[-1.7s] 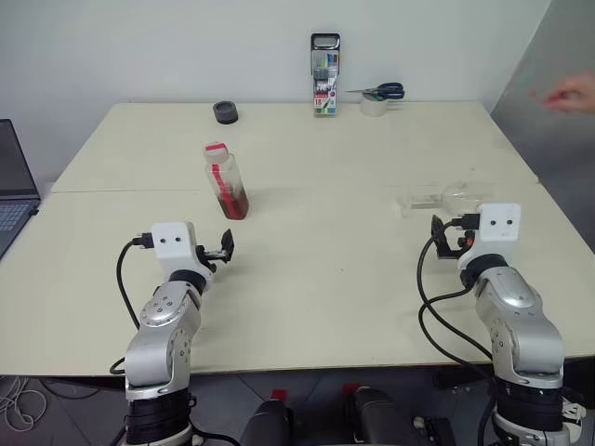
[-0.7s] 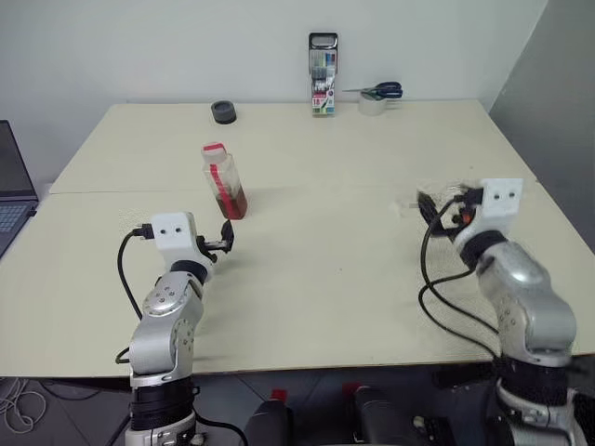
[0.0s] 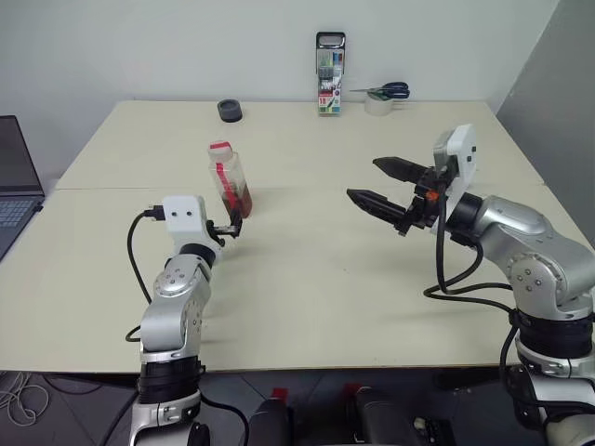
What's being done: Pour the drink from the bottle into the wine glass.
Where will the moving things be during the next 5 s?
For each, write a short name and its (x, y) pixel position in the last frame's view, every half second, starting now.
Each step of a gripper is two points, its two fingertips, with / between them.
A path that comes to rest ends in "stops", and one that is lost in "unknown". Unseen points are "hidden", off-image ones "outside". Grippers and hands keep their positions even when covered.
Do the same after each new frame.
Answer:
clear bottle with brown drink: (228, 183) (228, 183) (228, 183) (228, 183) (228, 183) (228, 183) (272, 189) (345, 200) stops
white bottle cap with red stripe: (217, 151) (217, 151) (217, 151) (217, 151) (217, 151) (217, 151) (268, 155) (352, 161) stops
left gripper: (191, 205)/(237, 203) (195, 191)/(241, 189) (200, 177)/(245, 175) (201, 168)/(246, 165) (203, 167)/(244, 164) (208, 166)/(239, 162) (266, 169)/(286, 174) (358, 175)/(367, 194) stops
right gripper: (347, 190)/(373, 161) (349, 191)/(376, 163) (351, 191)/(380, 165) (352, 189)/(382, 164) (353, 188)/(384, 162) (354, 186)/(385, 161) (351, 179)/(383, 153) (346, 168)/(377, 141) (338, 169)/(367, 145) (337, 163)/(361, 146) (336, 160)/(355, 147)

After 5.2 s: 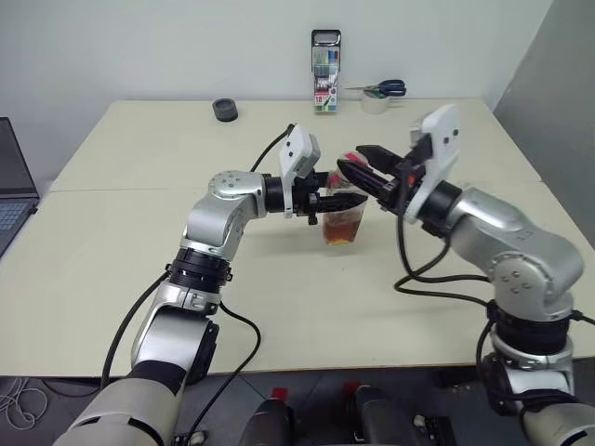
clear bottle with brown drink: (346, 201) (357, 194) (354, 189) (353, 189) (353, 189) (357, 193) (362, 198) stops
white bottle cap with red stripe: (352, 164) (364, 148) (360, 147) (359, 147) (360, 148) (365, 152) (370, 158) stops
left gripper: (359, 177)/(368, 197) (374, 165)/(382, 191) (369, 164)/(377, 187) (368, 164)/(377, 187) (368, 164)/(377, 187) (372, 169)/(380, 192) (377, 174)/(385, 199) (379, 176)/(387, 202) stops
right gripper: (337, 161)/(356, 148) (354, 144)/(360, 125) (362, 160)/(391, 130) (353, 156)/(380, 132) (342, 150)/(363, 133) (351, 162)/(374, 139) (361, 178)/(387, 146) (348, 173)/(382, 137) (347, 162)/(370, 138) (347, 166)/(359, 142) (343, 173)/(355, 142)

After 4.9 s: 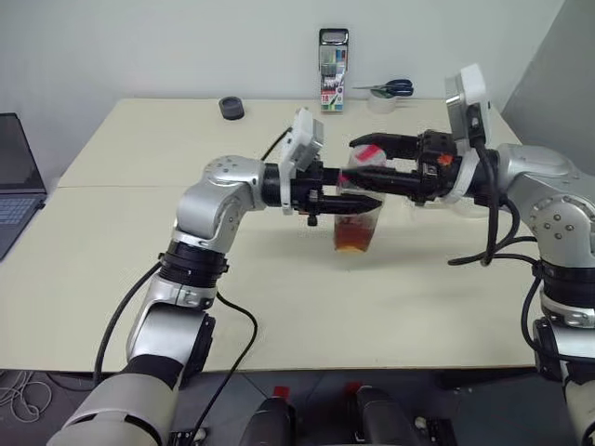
white bottle cap with red stripe: (368, 161) (379, 164) (380, 162) (377, 162) (376, 163) (375, 164) (375, 164) (375, 164) (375, 164) (376, 164) (392, 141)
left gripper: (376, 178)/(383, 203) (387, 182)/(394, 208) (387, 179)/(394, 205) stops
right gripper: (341, 173)/(349, 143) (352, 175)/(382, 137) (351, 167)/(385, 133) (363, 172)/(398, 139) (372, 179)/(405, 147) (372, 181)/(403, 148) (374, 177)/(405, 145) (374, 175)/(406, 144) (363, 176)/(394, 146) (351, 166)/(377, 142) (370, 135)/(388, 121)

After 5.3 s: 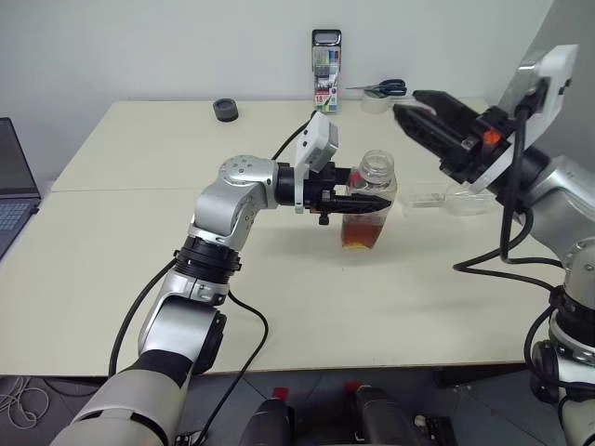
clear bottle with brown drink: (368, 200) (369, 200) (371, 201) (365, 195) (320, 167) (234, 176) (233, 182) (233, 181) (233, 181) (232, 182) (224, 184)
white bottle cap with red stripe: (416, 110) (434, 158) (446, 223) (454, 261) (454, 261) (454, 261) (454, 261) (454, 261) (454, 261) hidden hidden
left gripper: (385, 177)/(392, 203) (386, 178)/(393, 203) (387, 178)/(394, 203) (378, 171)/(388, 195) (319, 142)/(339, 156) (218, 159)/(243, 156) (216, 166)/(243, 162) (211, 171)/(246, 168) (204, 193)/(249, 192) (227, 229)/(269, 236) (296, 207)/(320, 238)
right gripper: (393, 106)/(413, 93) (411, 150)/(433, 142) (423, 210)/(448, 205) (423, 237)/(451, 230) (380, 203)/(412, 176) (345, 193)/(370, 159) (337, 188)/(363, 151) (339, 187)/(365, 152) (345, 197)/(374, 165) (373, 216)/(399, 201) (416, 197)/(431, 216)

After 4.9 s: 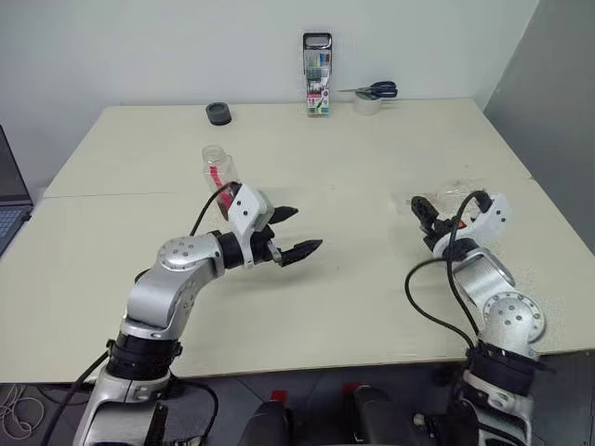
clear wine glass: (443, 198) (444, 197) (440, 196) (435, 194) (422, 165) (398, 175) (383, 192) (349, 180) (315, 167) (311, 183) (311, 190)
left gripper: (298, 210)/(323, 241) (286, 197)/(311, 226) (277, 203)/(301, 234) (291, 208)/(311, 242) (293, 212)/(312, 245) (288, 218)/(310, 250) (284, 219)/(309, 250) (248, 232)/(281, 255) (213, 244)/(253, 259) (206, 243)/(247, 257) (212, 245)/(252, 259)
right gripper: (416, 198)/(431, 216) (418, 193)/(428, 215) (426, 174)/(431, 201) (419, 182)/(421, 198) (400, 176)/(410, 173) (378, 191)/(389, 189) (369, 206)/(379, 205) (337, 196)/(347, 195) (304, 186)/(314, 184) (303, 199)/(313, 197) (303, 205)/(314, 203)

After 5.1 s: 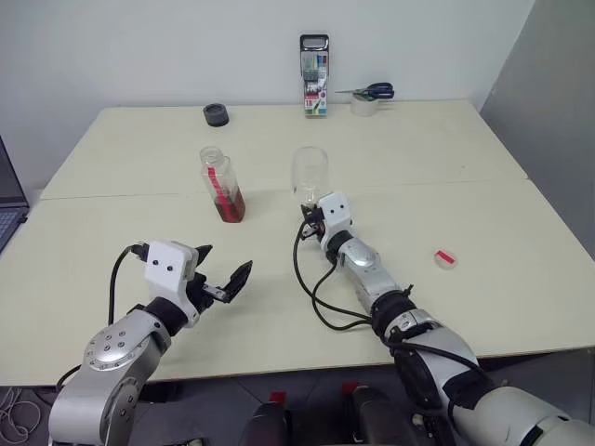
left gripper: (213, 245)/(253, 260) (214, 240)/(253, 256) (217, 234)/(256, 250) (218, 231)/(258, 248) (218, 230)/(257, 247) (213, 225)/(251, 242) (194, 210)/(235, 221) (192, 206)/(236, 212) (203, 193)/(246, 198) (211, 189)/(249, 192) (217, 183)/(249, 185)
right gripper: (303, 205)/(313, 203) (303, 200)/(313, 198) (303, 201)/(314, 199) (303, 202)/(316, 199) (297, 209)/(323, 200) (303, 223)/(335, 208) (343, 231)/(370, 205) (352, 245)/(374, 208) (351, 232)/(378, 197) (356, 229)/(385, 196) (361, 226)/(392, 195)

